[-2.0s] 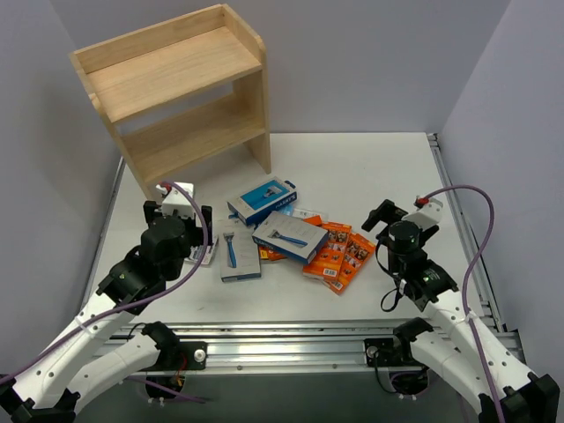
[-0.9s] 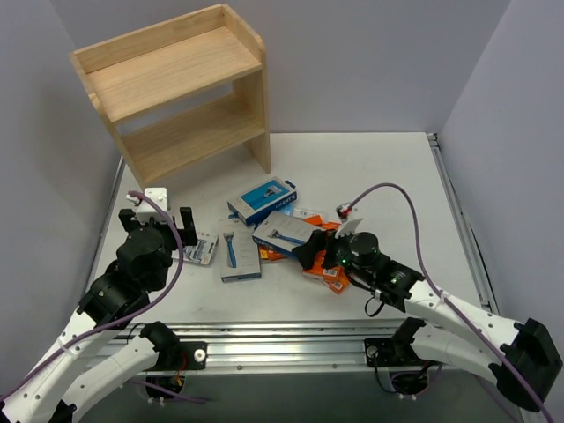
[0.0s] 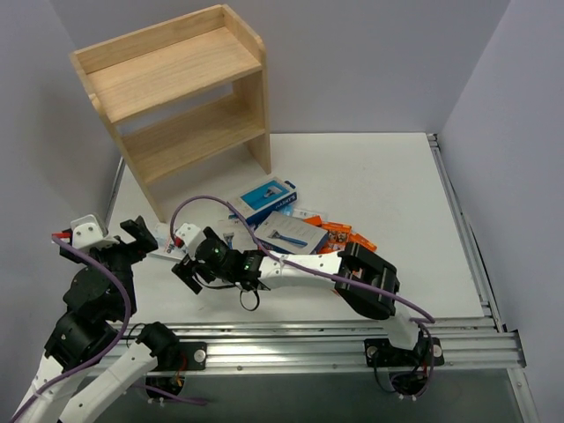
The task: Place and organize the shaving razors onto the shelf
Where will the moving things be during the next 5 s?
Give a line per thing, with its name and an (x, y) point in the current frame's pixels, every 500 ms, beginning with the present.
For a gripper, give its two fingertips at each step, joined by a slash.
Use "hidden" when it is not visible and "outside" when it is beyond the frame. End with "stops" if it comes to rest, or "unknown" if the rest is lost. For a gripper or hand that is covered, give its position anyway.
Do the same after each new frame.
blue and white razor blister pack: (183, 244) (185, 243) (186, 243) (187, 236) (198, 243) (201, 253) (201, 253) (201, 253) (200, 253) (199, 252) (196, 248)
robot's left gripper: (102, 230)/(140, 216) (107, 227)/(145, 215) (113, 224)/(151, 213) (113, 224)/(151, 213) (105, 228)/(143, 217) (115, 223)/(152, 215) (124, 220)/(161, 214) stops
robot's right gripper: (185, 277)/(205, 252) (199, 272)/(211, 249) (205, 255)/(209, 247) (206, 253)/(207, 251) (204, 233)/(205, 231) (219, 244)/(222, 241) (228, 254)/(239, 251) (234, 252)/(248, 251) (227, 246)/(240, 247) (224, 244)/(234, 245) (229, 244)/(231, 244)

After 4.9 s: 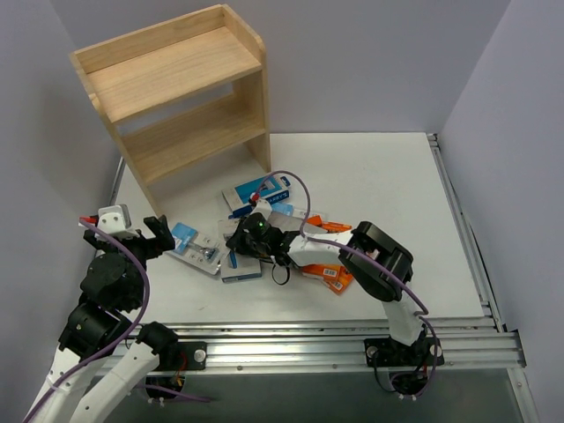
blue and white razor blister pack: (196, 248) (200, 251) (212, 245) (222, 242) (214, 250) (210, 251) stops
robot's left gripper: (127, 222)/(163, 215) (125, 223)/(162, 216) (125, 223)/(162, 216) (128, 222)/(165, 216) (148, 218)/(183, 216) (145, 219)/(181, 216) stops
robot's right gripper: (229, 244)/(231, 244) (230, 244)/(232, 244) (233, 230)/(235, 230) (264, 219)/(266, 219) (275, 241)/(279, 242) (247, 262)/(259, 263) (232, 254)/(245, 256) (232, 251)/(244, 255) (230, 249)/(241, 253) stops

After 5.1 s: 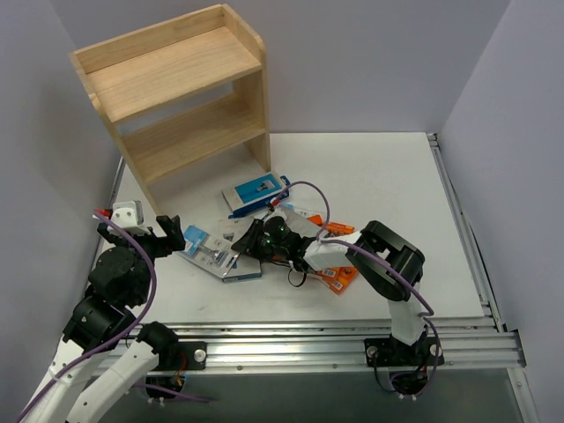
blue and white razor blister pack: (209, 251) (208, 251) (211, 239) (220, 204) (232, 156) (240, 130) (244, 114) (242, 78) (225, 55) (226, 56) (229, 58)
robot's left gripper: (141, 220)/(177, 216) (139, 220)/(175, 216) (126, 223)/(163, 216) (120, 224)/(157, 215) (120, 224)/(157, 215) (122, 222)/(159, 214) (124, 221)/(161, 213) (131, 219)/(168, 213) (141, 217)/(177, 213) (146, 217)/(181, 214) (146, 217)/(182, 214)
robot's right gripper: (233, 248)/(238, 250) (231, 252)/(233, 253) (235, 234)/(237, 235) (242, 200)/(244, 201) (257, 153)/(259, 154) (274, 122)/(275, 124) (281, 112)/(282, 115) (284, 81)/(284, 84) (259, 59)/(259, 63) (255, 64)/(256, 67) (256, 54)/(258, 71)

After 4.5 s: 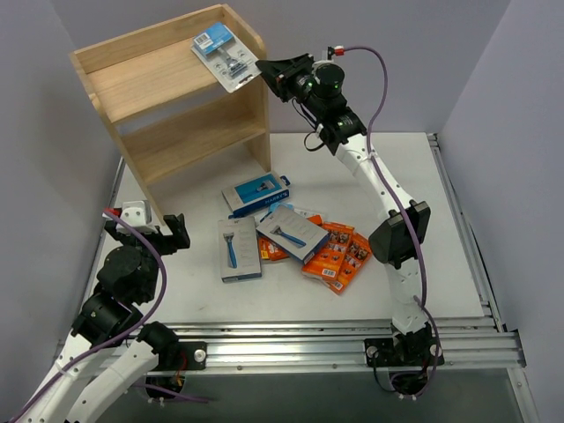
robot's right gripper: (255, 64)/(256, 67) (256, 54)/(258, 72) (255, 60)/(260, 86) (266, 66)/(270, 89) (252, 78)/(257, 94) (241, 88)/(245, 97) (238, 80)/(240, 86) (237, 82)/(238, 84) (237, 79)/(238, 81) stops

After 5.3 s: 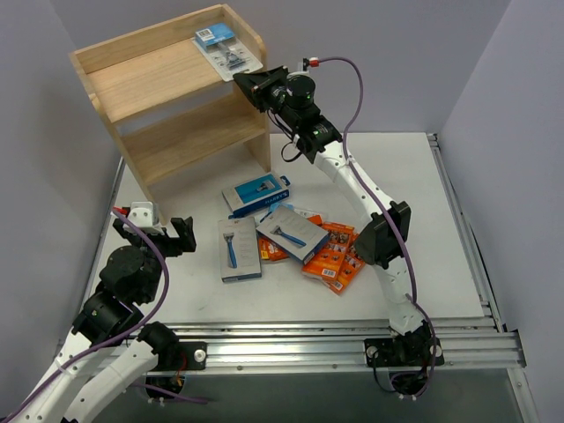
gray razor box: (240, 249) (240, 249) (240, 249) (240, 249) (240, 249) (240, 249) (238, 250) (233, 251) (232, 251) (230, 252) (220, 256)
gray razor box: (293, 234) (293, 234) (293, 234) (293, 234) (293, 234) (293, 234) (287, 235) (273, 236) (267, 236) (266, 236) (255, 238)
robot's left gripper: (155, 217)/(190, 217) (155, 217)/(191, 217) (156, 217)/(191, 217) (155, 218)/(190, 217) (154, 217)/(189, 217) (160, 216)/(195, 217) (162, 216)/(197, 218) (164, 216)/(199, 219) (166, 216)/(200, 219) (171, 217)/(205, 221) (171, 217)/(205, 221)
robot's right gripper: (235, 76)/(235, 77) (233, 72)/(235, 79) (230, 67)/(238, 91) (237, 74)/(249, 100) (275, 163)/(299, 177) (320, 227)/(348, 237) (304, 235)/(325, 239) (279, 244)/(285, 243) (280, 217)/(297, 218) (263, 230)/(282, 229) (262, 230)/(269, 230)

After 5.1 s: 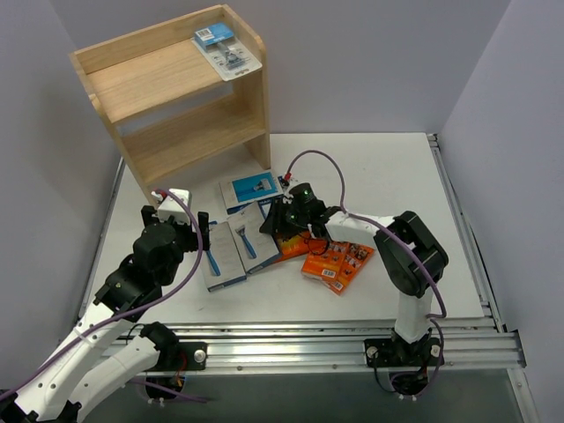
blue and white razor blister pack: (292, 219) (292, 219) (292, 219) (292, 219) (292, 219) (292, 219) (290, 225) (291, 190) (282, 185) (259, 193) (251, 195)
gray razor box: (219, 256) (203, 267) (198, 270) stops
gray razor box: (254, 238) (236, 243) (234, 246) stops
orange razor pack: (291, 241) (291, 241) (292, 241) (291, 241) (291, 241) (291, 241) (293, 247) (295, 251) stops
orange razor pack: (328, 251) (328, 251) (328, 251) (328, 251) (328, 251) (328, 251) (332, 255) (335, 260) stops
robot's left gripper: (171, 217)/(205, 221) (168, 216)/(203, 220) (164, 216)/(199, 219) (165, 216)/(200, 219) (168, 216)/(202, 220) (168, 216)/(203, 220) (168, 217)/(203, 220) (167, 217)/(202, 220) (197, 214)/(227, 222) (211, 206)/(238, 215) (218, 205)/(240, 211)
robot's right gripper: (261, 230)/(269, 230) (242, 238)/(250, 237) (224, 226)/(239, 225) (260, 198)/(288, 199) (266, 216)/(296, 215) (264, 216)/(292, 215) (268, 219)/(288, 218) (272, 170)/(295, 174) (265, 170)/(286, 177) (242, 176)/(260, 184) (235, 176)/(250, 186)

